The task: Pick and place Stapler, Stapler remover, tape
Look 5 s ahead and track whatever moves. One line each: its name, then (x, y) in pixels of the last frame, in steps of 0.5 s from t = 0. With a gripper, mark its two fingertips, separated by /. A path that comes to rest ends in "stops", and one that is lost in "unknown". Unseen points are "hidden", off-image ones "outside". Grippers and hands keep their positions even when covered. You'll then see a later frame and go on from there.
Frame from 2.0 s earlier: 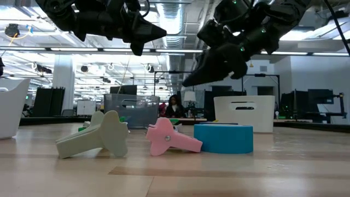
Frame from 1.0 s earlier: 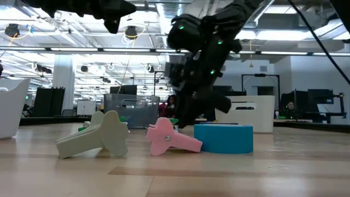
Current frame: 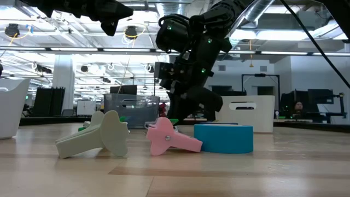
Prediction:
small pink stapler: (160, 127) (161, 96) (215, 88) hidden hidden hidden hidden hidden hidden hidden hidden
robot's right gripper: (170, 129)/(170, 129) (175, 93)/(175, 93) (227, 79)/(227, 79) (248, 119)/(248, 119) (240, 116)/(240, 115) (236, 76)/(236, 76) (236, 47)/(236, 48) (224, 82)/(221, 82) (224, 122)/(218, 117) (219, 127)/(215, 124) (218, 125)/(214, 124)

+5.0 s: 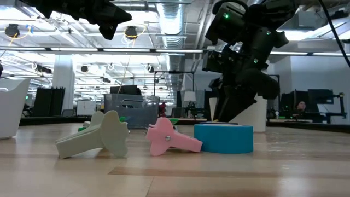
blue stapler: hidden hidden hidden hidden (185, 127) (53, 128) stops
dark blue tape roll: (219, 131) (219, 131) (219, 131) (219, 131) (219, 131) (219, 131) (219, 131) (219, 131) (219, 131) (219, 131) (218, 122)
yellow staple remover: (212, 127) (212, 127) (212, 127) (212, 127) (211, 127) (205, 126) stops
green stapler: (102, 125) (102, 125) (102, 125) (102, 125) (102, 125) (114, 125) stops
robot's left gripper: (131, 18)/(131, 18) (131, 18)/(131, 18) (130, 19)/(130, 19) (129, 22)/(129, 22) (129, 22)/(129, 22) (129, 22)/(129, 22) (129, 22)/(129, 22) (129, 22)/(129, 22) (129, 22)/(129, 22) (129, 22)/(129, 22) (128, 25)/(128, 25)
robot's right gripper: (218, 125)/(214, 124) (219, 123)/(215, 120) (216, 114)/(214, 112) (220, 138)/(218, 134) (212, 131)/(211, 129) (211, 128)/(211, 127) (201, 104)/(201, 104) (212, 105)/(211, 105) (236, 108)/(230, 108) (230, 110)/(222, 110) (235, 144)/(224, 141)

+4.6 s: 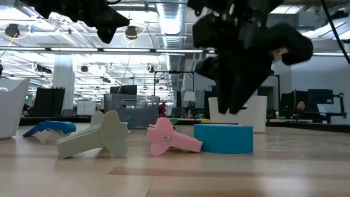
dark blue tape roll: (219, 131) (217, 119) (214, 99) (207, 87) (191, 70) (176, 69) (173, 57) (171, 55) (170, 52) (169, 49) (166, 47)
robot's left gripper: (129, 23)/(129, 23) (127, 26)/(127, 26) (128, 25)/(128, 25) (141, 24)/(141, 24) (155, 54)/(155, 53) (156, 59)/(156, 58) (159, 59)/(158, 47) (163, 50)/(161, 38) (164, 47)/(164, 41) (164, 44)/(163, 38) (165, 42)/(163, 34)
robot's right gripper: (232, 114)/(222, 113) (235, 145)/(224, 142) (216, 104)/(214, 104) (208, 95)/(207, 95) (186, 77)/(186, 76) (171, 73)/(171, 72) (165, 61)/(165, 60) (163, 56)/(163, 55) (163, 55)/(163, 54) (160, 51)/(160, 50) (157, 48)/(158, 47)

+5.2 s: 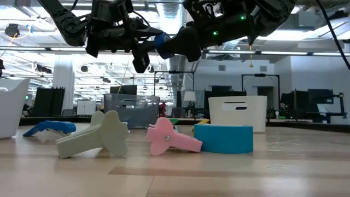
dark blue tape roll: (165, 46) (164, 44) (164, 41) (163, 42) (152, 39) (100, 39) (39, 39) (2, 39) hidden hidden hidden
robot's left gripper: (165, 41)/(163, 33) (165, 38)/(163, 30) (165, 33)/(165, 31) (164, 33)/(164, 31) (156, 29)/(156, 28) (108, 6)/(107, 4) (31, 17)/(30, 14) outside outside outside (38, 46)/(32, 33)
robot's right gripper: (157, 47)/(157, 47) (156, 46)/(157, 46) (156, 46)/(158, 45) (174, 45)/(177, 42) (213, 67)/(213, 66) (213, 68)/(213, 68) (213, 70)/(213, 70) (213, 69)/(213, 69) (213, 69)/(213, 69) (210, 67)/(210, 67) (203, 63)/(203, 63)

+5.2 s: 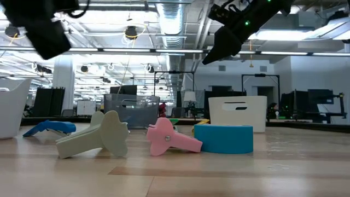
blue stapler: (51, 128) (51, 128) (51, 128) (51, 128) (51, 128) (51, 128) (51, 128) (52, 128) (88, 106) (119, 79) (137, 64)
robot's left gripper: (64, 50)/(60, 44) (93, 62)/(90, 61) (82, 94)/(80, 94) (76, 96)/(68, 94) (73, 104)/(56, 97) (60, 119)/(45, 115) (63, 128)/(50, 127) (62, 134)/(53, 133) (86, 118)/(82, 116) (138, 71)/(137, 70) (140, 65)/(140, 65)
robot's right gripper: (204, 63)/(204, 63) (208, 68)/(208, 68) (210, 71)/(210, 71) (211, 72)/(211, 72) (212, 73)/(212, 73) (214, 75)/(214, 75) stops

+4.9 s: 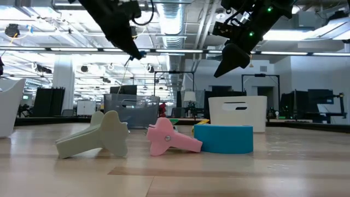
blue stapler: (137, 56) (133, 89) (129, 103) (129, 104) hidden hidden hidden hidden hidden hidden hidden
robot's left gripper: (140, 59)/(140, 58) (136, 97)/(137, 97) (134, 104)/(135, 103) (133, 104)/(135, 103) (139, 102)/(139, 102) (146, 85)/(146, 85) (135, 34)/(135, 34) (128, 26)/(128, 26) (128, 25)/(128, 25) (129, 24)/(129, 24) (130, 22)/(130, 22)
robot's right gripper: (215, 76)/(215, 76) (215, 76)/(215, 76) (216, 77)/(216, 77) (216, 77)/(216, 77) (217, 77)/(217, 77) (218, 74)/(218, 74) (220, 68)/(220, 68) (219, 68)/(219, 68) (218, 66)/(218, 66) (218, 67)/(218, 67) (216, 71)/(216, 71)

